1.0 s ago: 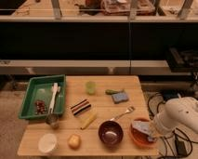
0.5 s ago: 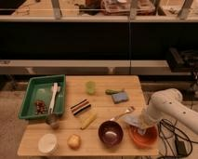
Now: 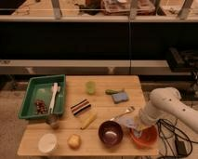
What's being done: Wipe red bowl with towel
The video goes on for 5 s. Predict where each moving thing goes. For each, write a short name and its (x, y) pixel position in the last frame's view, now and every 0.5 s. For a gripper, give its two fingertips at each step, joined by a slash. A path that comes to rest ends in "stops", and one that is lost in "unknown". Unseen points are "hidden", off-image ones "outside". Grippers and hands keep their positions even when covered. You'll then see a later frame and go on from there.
light blue towel: (131, 125) (137, 127) (148, 127) (143, 125) (135, 126) (138, 129) (142, 127) (135, 126) (137, 132) (141, 127) (136, 122)
robot's right gripper: (136, 126)/(136, 125) (141, 130)/(141, 129) (156, 130)/(155, 129) (150, 126)/(149, 125) (138, 129)/(137, 127) (145, 132)/(144, 131) (150, 128)/(149, 127) (141, 127)/(140, 126) (143, 136)/(143, 134) (149, 129)/(148, 127) (139, 126)/(139, 125)

